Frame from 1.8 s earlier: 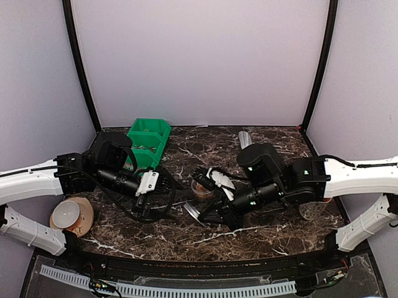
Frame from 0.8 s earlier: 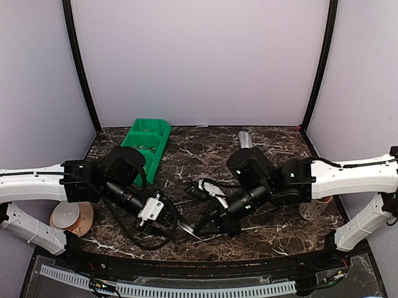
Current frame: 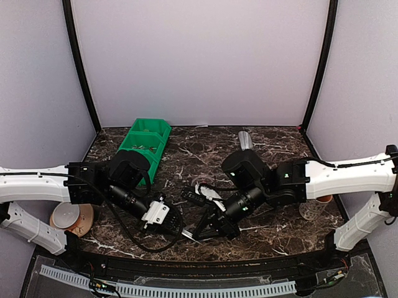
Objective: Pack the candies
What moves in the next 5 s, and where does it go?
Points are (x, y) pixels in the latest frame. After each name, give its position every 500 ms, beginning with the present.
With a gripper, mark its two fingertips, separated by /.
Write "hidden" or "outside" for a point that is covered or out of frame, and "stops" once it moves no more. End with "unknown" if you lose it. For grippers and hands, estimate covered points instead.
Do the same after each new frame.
round silver jar lid: (188, 235) (188, 234) (188, 235) (190, 235) (194, 236) (198, 234) (201, 223) (201, 221) (200, 223) (200, 226) (200, 230)
robot's left gripper: (185, 226)/(179, 237) (184, 227)/(181, 235) (183, 229)/(181, 234) (183, 229)/(181, 234) (187, 231)/(185, 236) (192, 227)/(191, 232) (195, 214)/(196, 217) (196, 214)/(198, 216) (195, 217)/(196, 219) (192, 217)/(196, 219) (189, 214)/(198, 219)
robot's right gripper: (194, 238)/(194, 238) (194, 236)/(194, 236) (195, 237)/(195, 237) (196, 237)/(197, 234) (207, 221)/(210, 208) (217, 214)/(224, 200) (220, 206)/(228, 192) (220, 205)/(229, 192) (220, 207)/(228, 193) (219, 212)/(227, 198) (219, 212)/(228, 197)

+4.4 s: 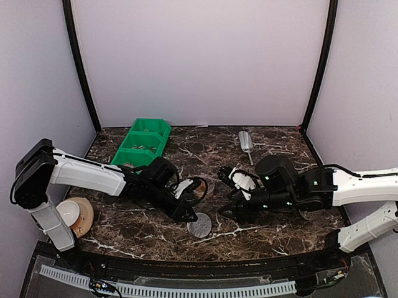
robot's left gripper: (192, 217)/(196, 219) (190, 215)/(197, 220) (180, 196)/(194, 204) (167, 184)/(184, 195) (168, 181)/(187, 190) (176, 174)/(190, 174) (181, 178)/(190, 176) (181, 177)/(188, 184) (179, 187)/(190, 199) (167, 185)/(182, 197) (166, 187)/(181, 199)
robot's right gripper: (219, 211)/(227, 197) (219, 212)/(228, 197) (218, 213)/(229, 194) (213, 220)/(226, 195) (208, 216)/(224, 194) (210, 186)/(230, 177) (210, 184)/(229, 177) (211, 190)/(230, 180) (205, 219)/(221, 199) (187, 238)/(201, 214) (186, 238)/(200, 214)

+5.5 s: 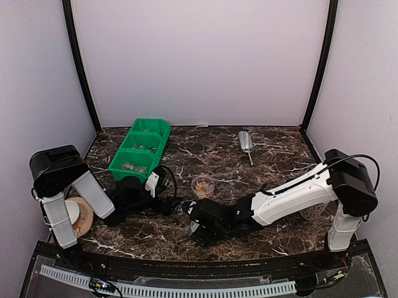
round silver jar lid: (203, 227) (204, 224) (206, 220) (206, 219) (205, 219) (212, 219) (228, 217) (233, 216) stops
clear jar of candies: (203, 188) (203, 188) (203, 188) (203, 188) (203, 188) (203, 188) (203, 188) (203, 188) (204, 192) (203, 198) (202, 205)
robot's left gripper: (166, 187)/(182, 199) (168, 188)/(183, 200) (168, 188)/(183, 200) (168, 188)/(183, 200) (168, 189)/(183, 200) (171, 187)/(186, 199) (185, 187)/(197, 201) (199, 184)/(208, 199) (202, 187)/(207, 202) (200, 198)/(204, 218) (200, 199)/(202, 221)
robot's right gripper: (196, 236)/(212, 214) (206, 232)/(224, 212) (199, 228)/(217, 210) (195, 228)/(213, 211) (196, 227)/(212, 211) (203, 227)/(219, 212) (221, 219)/(239, 206) (229, 208)/(249, 196) (231, 206)/(252, 193) (232, 208)/(254, 194) (230, 211)/(251, 197)

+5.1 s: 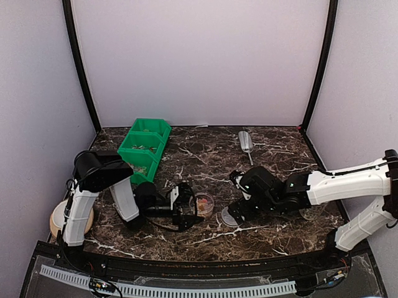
round silver jar lid: (233, 216) (233, 216) (233, 216) (233, 216) (232, 216) (231, 215) (231, 214) (231, 214) (231, 214) (232, 211) (232, 203)
robot's right gripper: (229, 211)/(251, 197) (228, 208)/(250, 194) (228, 211)/(250, 196) (226, 218)/(247, 202) (225, 222)/(245, 206) (224, 225)/(244, 209) (222, 222)/(242, 208) (221, 221)/(240, 208) (222, 223)/(241, 210) (223, 221)/(240, 209) (225, 209)/(243, 196)

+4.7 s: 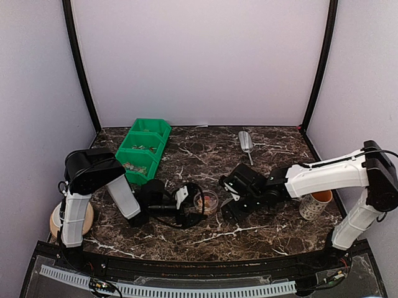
round silver jar lid: (233, 209) (229, 199) (223, 201) (218, 203) (216, 204) (216, 204) (216, 204) (215, 202) stops
clear jar of candies: (206, 202) (211, 208) (212, 209) (212, 210) (213, 210) (213, 211) (214, 211) (214, 209) (214, 207) stops
robot's left gripper: (201, 200)/(206, 219) (206, 205)/(210, 224) (208, 206)/(211, 226) (209, 206)/(211, 227) (210, 208)/(212, 228) (210, 209)/(212, 228) (210, 208)/(213, 226) (208, 204)/(214, 222) (207, 202)/(214, 219) stops
robot's right gripper: (224, 216)/(242, 203) (221, 208)/(238, 193) (211, 213)/(226, 196) (208, 217)/(221, 199) (208, 219)/(219, 200) (208, 219)/(220, 200) (208, 217)/(222, 200) (207, 212)/(224, 197) (206, 209)/(226, 196) (209, 213)/(229, 199) (218, 218)/(237, 202)

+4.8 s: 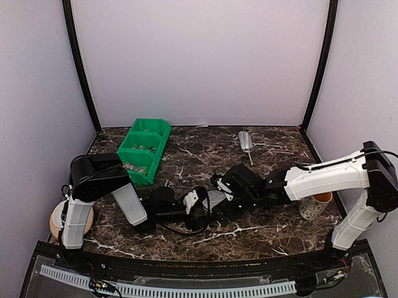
round silver jar lid: (215, 200) (215, 201) (215, 206) stops
robot's left gripper: (207, 202)/(214, 218) (208, 203)/(214, 220) (211, 208)/(214, 226) stops
robot's right gripper: (213, 216)/(233, 201) (227, 222)/(243, 202) (223, 210)/(235, 187) (211, 201)/(223, 186) (208, 192)/(218, 185) (210, 197)/(217, 192) (211, 199)/(217, 195) (212, 200)/(217, 196) (216, 201)/(221, 197) (218, 201)/(223, 197) (214, 207)/(218, 203)

